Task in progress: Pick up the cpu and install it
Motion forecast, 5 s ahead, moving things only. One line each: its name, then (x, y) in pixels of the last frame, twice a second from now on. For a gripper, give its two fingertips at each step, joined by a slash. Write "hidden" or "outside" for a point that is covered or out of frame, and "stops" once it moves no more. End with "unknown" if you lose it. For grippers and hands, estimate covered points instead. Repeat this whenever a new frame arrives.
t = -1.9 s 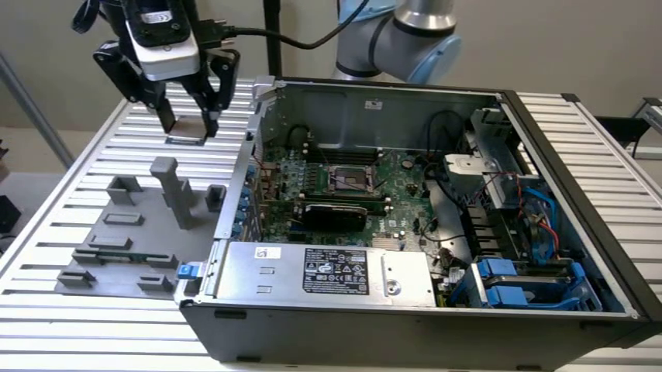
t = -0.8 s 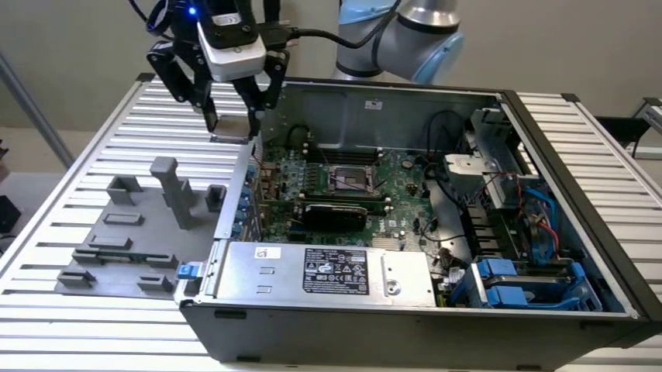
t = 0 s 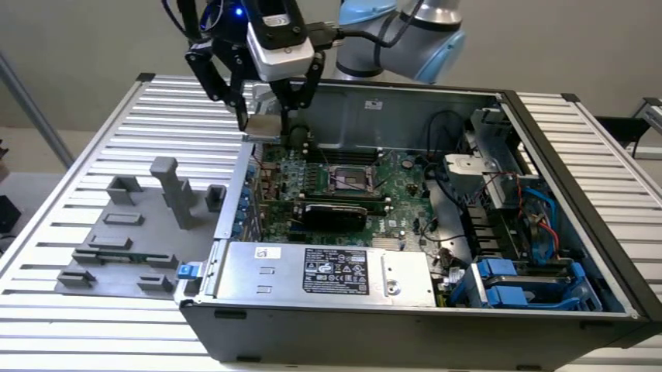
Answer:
square silver CPU: (264, 127) (283, 126) (302, 126) (317, 124) (327, 121) (337, 119) (346, 116) (356, 114) (358, 113) (363, 114) (363, 114)
gripper: (283, 130)/(247, 127) (302, 128)/(266, 126) (320, 127)/(284, 125) (337, 127)/(303, 124) (352, 126)/(319, 124) (362, 124)/(330, 122) (368, 120)/(338, 118) (370, 116)/(341, 114) (371, 114)/(342, 112) (377, 115)/(348, 113) (377, 115)/(348, 113)

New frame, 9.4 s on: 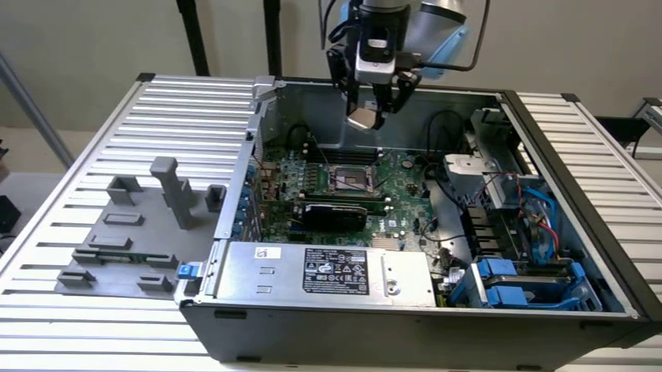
square silver CPU: (363, 119) (363, 120) (363, 122) (363, 124) (363, 126) (363, 128) (362, 131) (362, 133) (361, 137) (360, 141) (359, 145)
gripper: (377, 125)/(353, 114) (377, 126)/(354, 114) (376, 128)/(355, 115) (375, 130)/(356, 116) (374, 133)/(357, 118) (373, 135)/(357, 120) (371, 138)/(358, 122) (370, 142)/(358, 126) (368, 146)/(358, 130) (366, 151)/(358, 134) (364, 154)/(358, 137)

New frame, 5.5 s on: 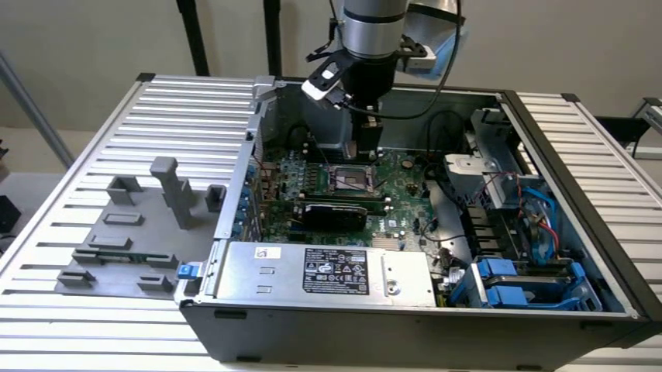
square silver CPU: (358, 150) (356, 154) (355, 157) (354, 160) (353, 162) (352, 164) (352, 165) (352, 168) (352, 171) stops
gripper: (362, 158)/(357, 141) (360, 163)/(357, 146) (357, 166)/(355, 149) (355, 169)/(354, 152) (354, 172)/(353, 155) (354, 173)/(353, 156) (353, 174)/(352, 157) (353, 177)/(352, 160) (353, 180)/(352, 163) stops

